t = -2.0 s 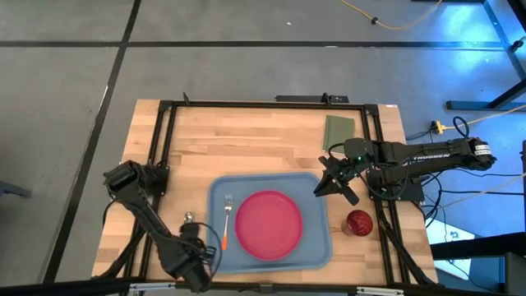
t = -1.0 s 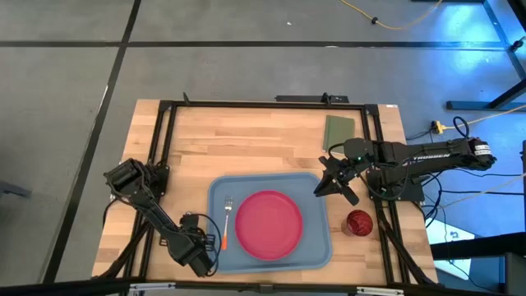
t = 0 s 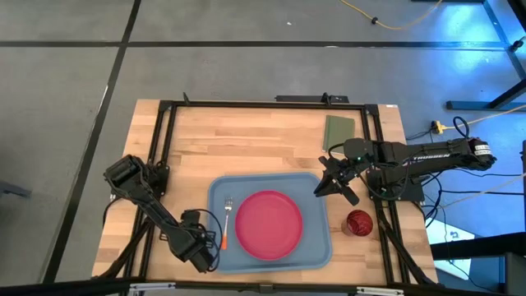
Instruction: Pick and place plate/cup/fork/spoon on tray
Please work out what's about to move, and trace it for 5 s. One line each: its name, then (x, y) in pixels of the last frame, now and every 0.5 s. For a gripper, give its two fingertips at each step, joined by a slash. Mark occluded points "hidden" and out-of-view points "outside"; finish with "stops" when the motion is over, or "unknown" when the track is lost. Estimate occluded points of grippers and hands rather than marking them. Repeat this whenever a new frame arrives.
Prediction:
robot's left gripper: (186, 232)/(190, 232) (186, 232)/(190, 233) (185, 234)/(189, 235) (188, 233)/(188, 233) (188, 231)/(188, 231) (210, 224)/(210, 224) (222, 217)/(222, 217) (221, 223)/(221, 223) (218, 224)/(219, 224) (216, 223)/(220, 224) (224, 204)/(227, 206)

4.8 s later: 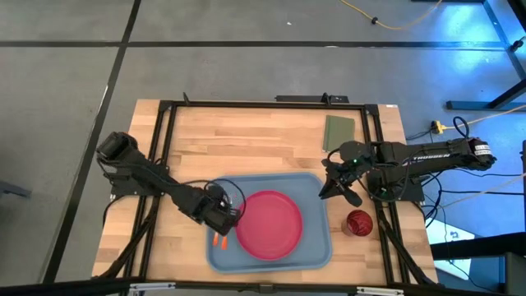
red translucent cup: (358, 224) (358, 224) (358, 224) (358, 224) (358, 224) (358, 224) (358, 224) (358, 224) (357, 223) (352, 222) (334, 205)
robot's left gripper: (221, 217)/(224, 218) (223, 178)/(226, 181) (223, 163)/(226, 165) stops
robot's right gripper: (321, 199)/(320, 197) (319, 198)/(318, 195) (338, 211)/(337, 209) (359, 204)/(360, 202) (365, 205)/(366, 203) (365, 212)/(366, 210) (365, 215)/(366, 213) (363, 209)/(364, 207) (362, 215)/(362, 212) (355, 211)/(356, 211) (345, 201)/(345, 201)

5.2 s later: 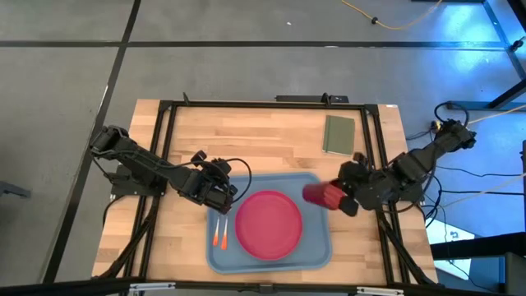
red translucent cup: (323, 195) (317, 192) (311, 190) stops
robot's left gripper: (226, 162)/(228, 165) (225, 165)/(227, 168) (225, 165)/(227, 168) (225, 165)/(227, 168) (225, 165)/(227, 168) (225, 165)/(227, 168) (220, 177)/(222, 180) (199, 197)/(199, 201) (213, 205)/(212, 209) (210, 195)/(208, 199) (212, 179)/(210, 183)
robot's right gripper: (332, 184)/(332, 184) (317, 172)/(317, 172) (316, 180)/(316, 180) (311, 182)/(311, 180) (310, 180)/(311, 178) (311, 177)/(311, 175) (313, 190)/(314, 188) (324, 216)/(323, 213) (339, 228)/(337, 225) (350, 220)/(347, 217) (359, 205)/(356, 202)

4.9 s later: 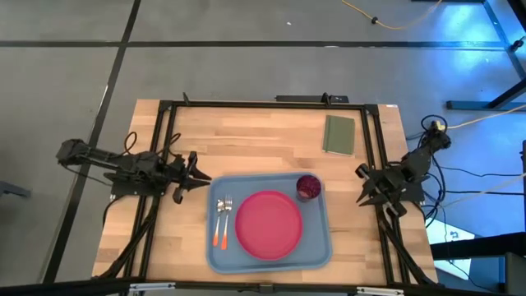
robot's right gripper: (359, 206)/(357, 203) (352, 205)/(351, 202) (344, 196)/(343, 193) (333, 186)/(332, 183) (331, 178)/(330, 175) stops

